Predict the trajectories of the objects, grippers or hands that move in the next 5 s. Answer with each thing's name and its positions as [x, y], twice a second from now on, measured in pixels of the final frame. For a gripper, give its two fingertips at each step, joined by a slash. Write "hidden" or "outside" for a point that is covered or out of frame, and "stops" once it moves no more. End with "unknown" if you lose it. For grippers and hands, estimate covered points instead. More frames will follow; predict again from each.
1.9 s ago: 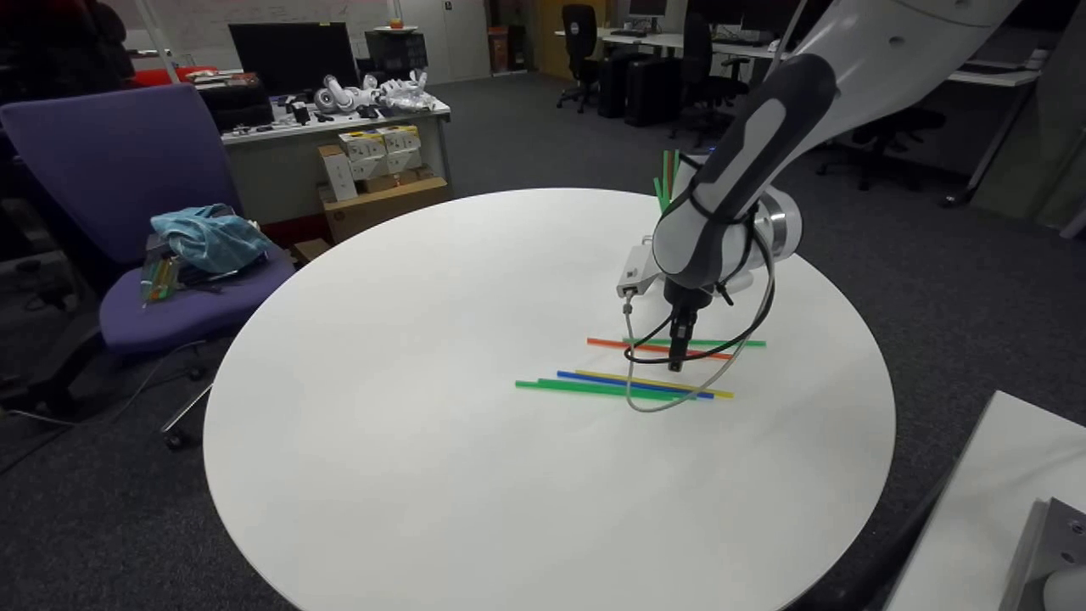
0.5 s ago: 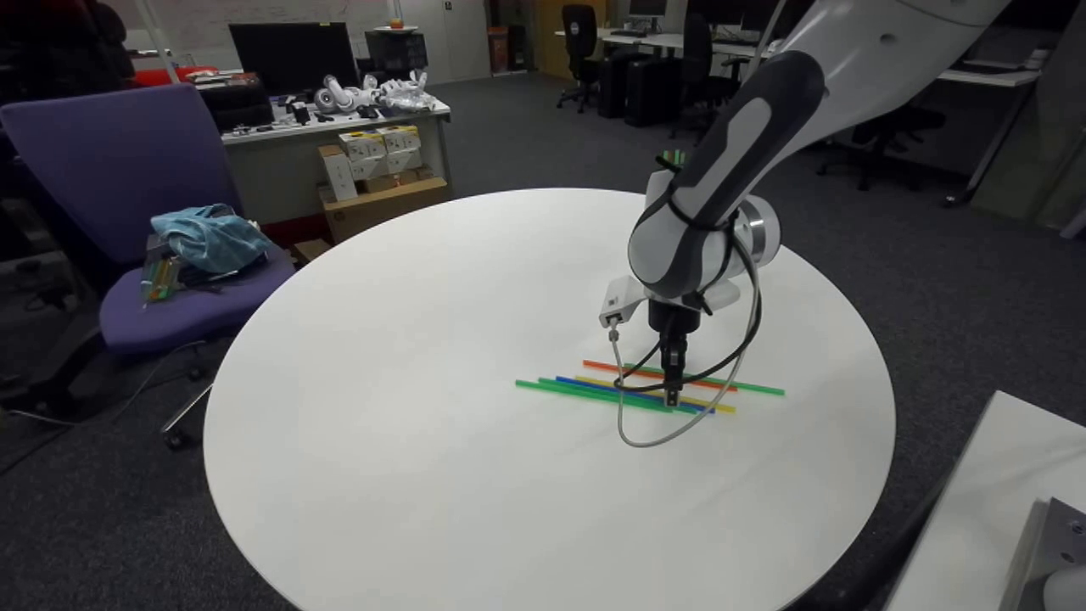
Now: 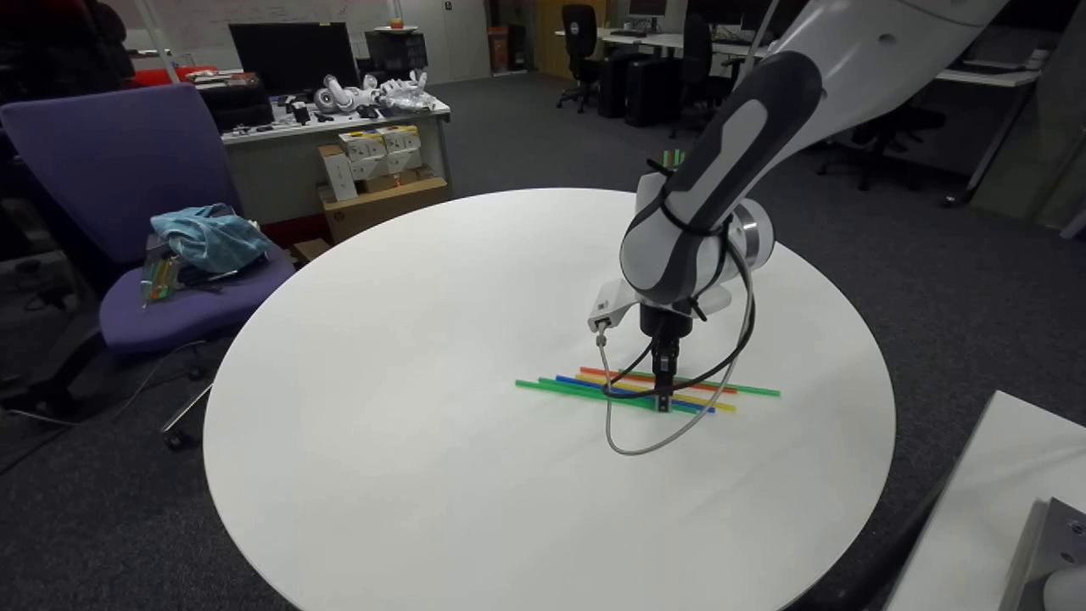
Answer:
gripper: [664, 410]/[664, 378] [649, 411]/[655, 378] [652, 386]/[668, 352] [657, 374]/[676, 339] [642, 319]/[665, 287] [639, 264]/[667, 237] [616, 234]/[632, 196] [612, 220]/[627, 181] [624, 208]/[639, 168] [635, 198]/[644, 170] [638, 191]/[639, 187]

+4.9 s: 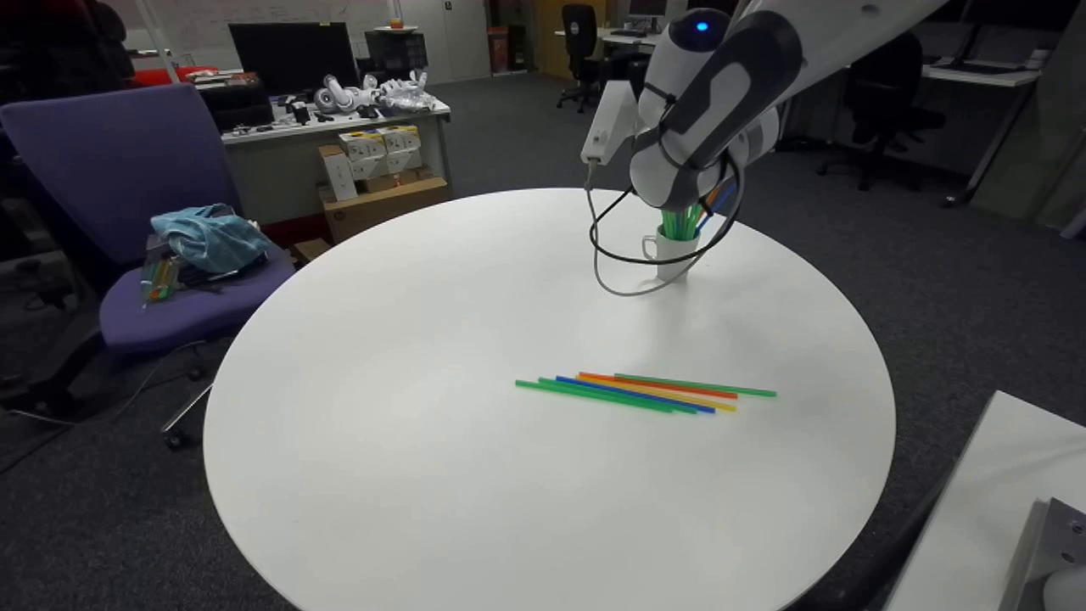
green straw: [669, 224] [669, 224] [669, 224] [669, 224] [669, 224] [667, 222] [665, 217] [661, 204] [655, 188] [648, 176] [636, 164]
gripper: [637, 193]/[640, 182] [638, 191]/[638, 190] [637, 203]/[643, 180] [640, 208]/[650, 167] [645, 203]/[649, 183] [649, 196]/[649, 196] [649, 191]/[649, 191] [641, 153]/[641, 152] [629, 138]/[630, 138] [625, 128]/[625, 128] [610, 112]/[610, 112]

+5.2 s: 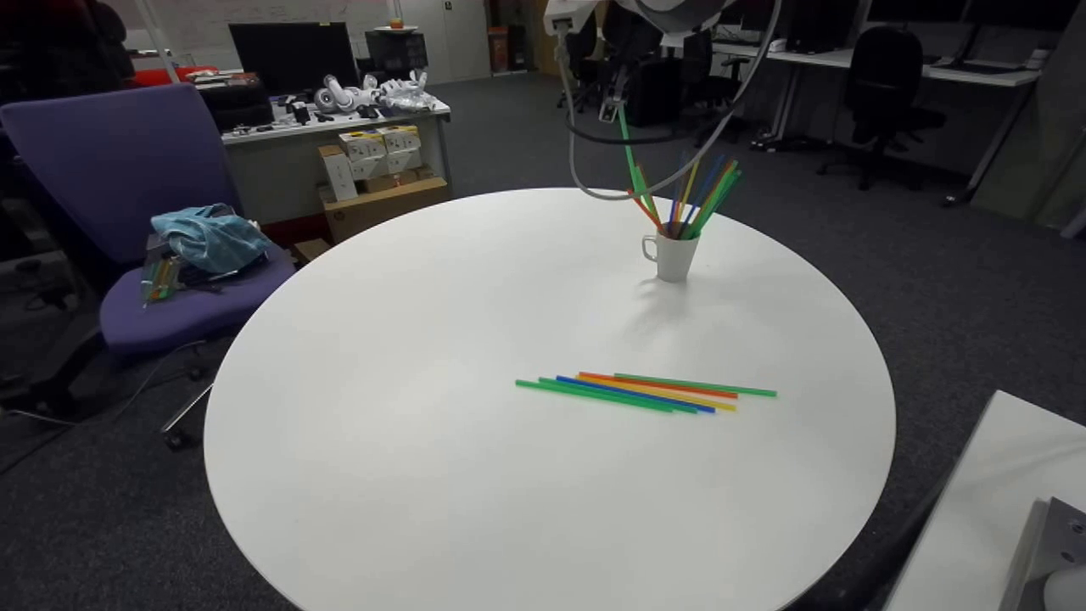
green straw: [631, 160] [647, 209] [662, 258] [673, 302] [677, 337] [678, 350] [678, 350] [679, 350] [680, 350] [679, 319] [681, 314]
gripper: [606, 117]/[606, 117] [613, 130]/[613, 130] [636, 190]/[636, 190] [633, 282]/[632, 282] [635, 323]/[631, 310] [644, 315]/[637, 288] [668, 327]/[658, 297] [687, 347]/[674, 313] [694, 344]/[682, 310] [697, 351]/[684, 316] [687, 362]/[674, 328]

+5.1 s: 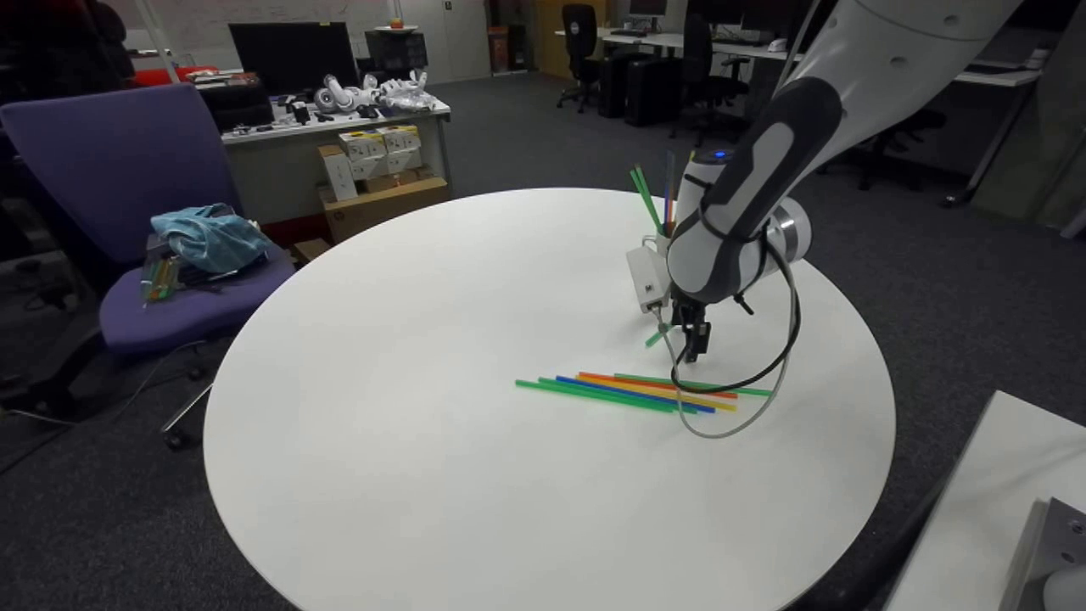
green straw: [682, 314] [682, 314] [682, 314] [682, 314] [689, 317] [697, 324] [684, 350] [671, 372] [665, 376] stops
gripper: [689, 359]/[676, 325] [686, 336]/[672, 301] [668, 352]/[640, 323] [685, 346]/[654, 327] [679, 335]/[668, 328] [666, 329]/[666, 328] [657, 349]/[657, 348] [630, 372]/[630, 371] [627, 369]/[629, 352] [623, 308]/[632, 278] [639, 245]/[653, 212]

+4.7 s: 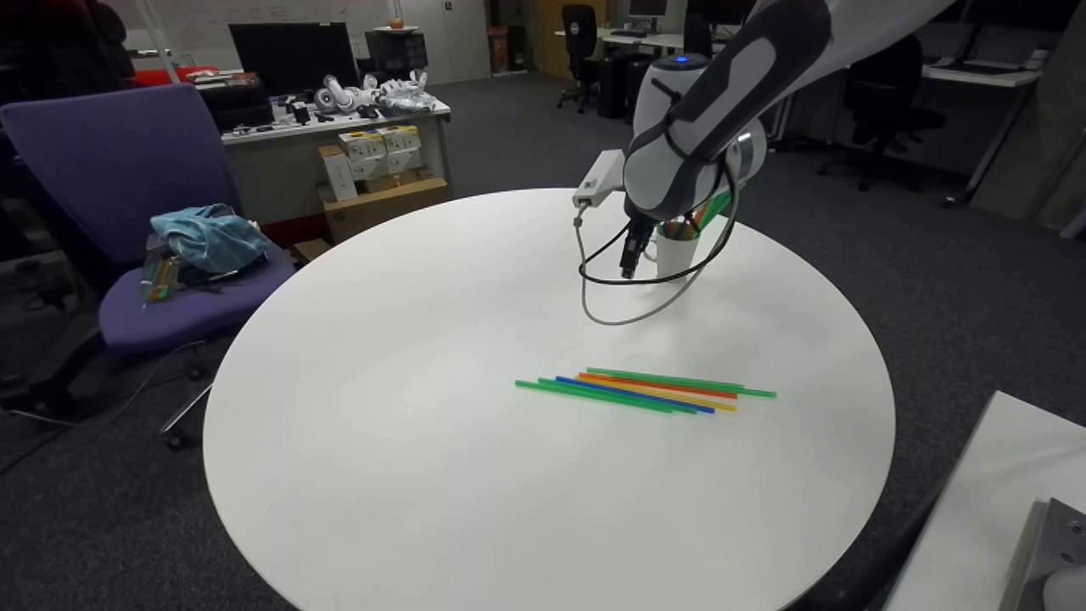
gripper: [627, 276]/[640, 245] [633, 237]/[646, 202] [628, 212]/[648, 178] [625, 209]/[655, 181] [618, 213]/[649, 185] [615, 195]/[647, 168] [622, 192]/[640, 177] [635, 188]/[636, 187] [635, 191]/[646, 183] [628, 197]/[657, 174] [627, 203]/[659, 178]

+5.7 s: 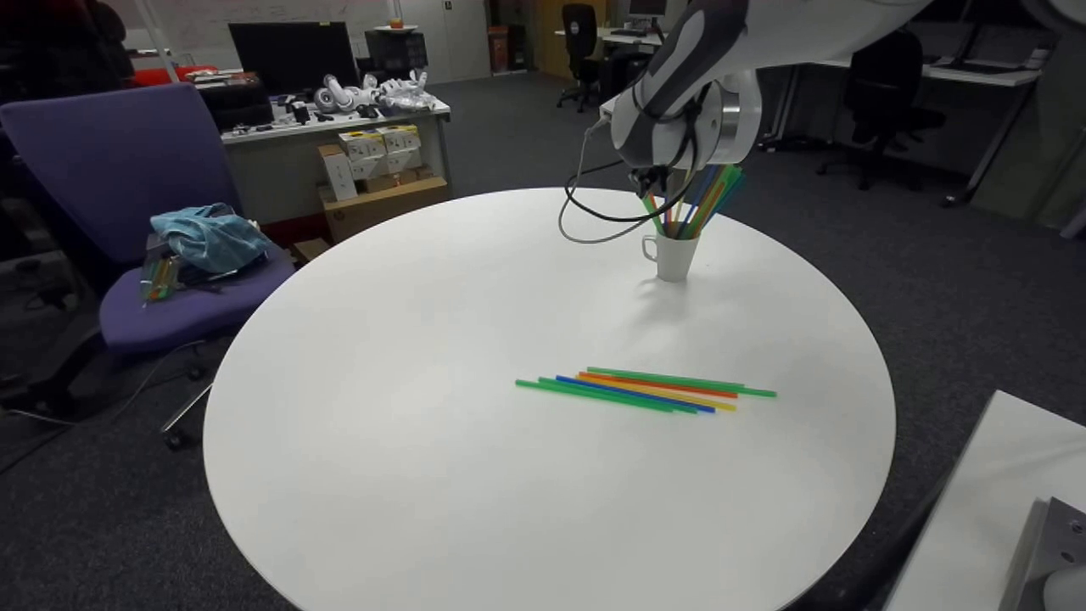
green straw: [658, 221] [658, 221] [658, 221] [658, 221] [658, 221] [658, 221] [659, 221] [660, 221] [660, 220] [658, 209] [658, 190]
gripper: [641, 196]/[660, 182] [649, 195]/[658, 187] [654, 190]/[655, 189] [644, 197]/[662, 181] [637, 201]/[666, 176] [631, 202]/[660, 178] [630, 198]/[654, 179] [640, 194]/[645, 190] [643, 192]/[643, 192] [644, 155]/[644, 155] [640, 119]/[641, 119]

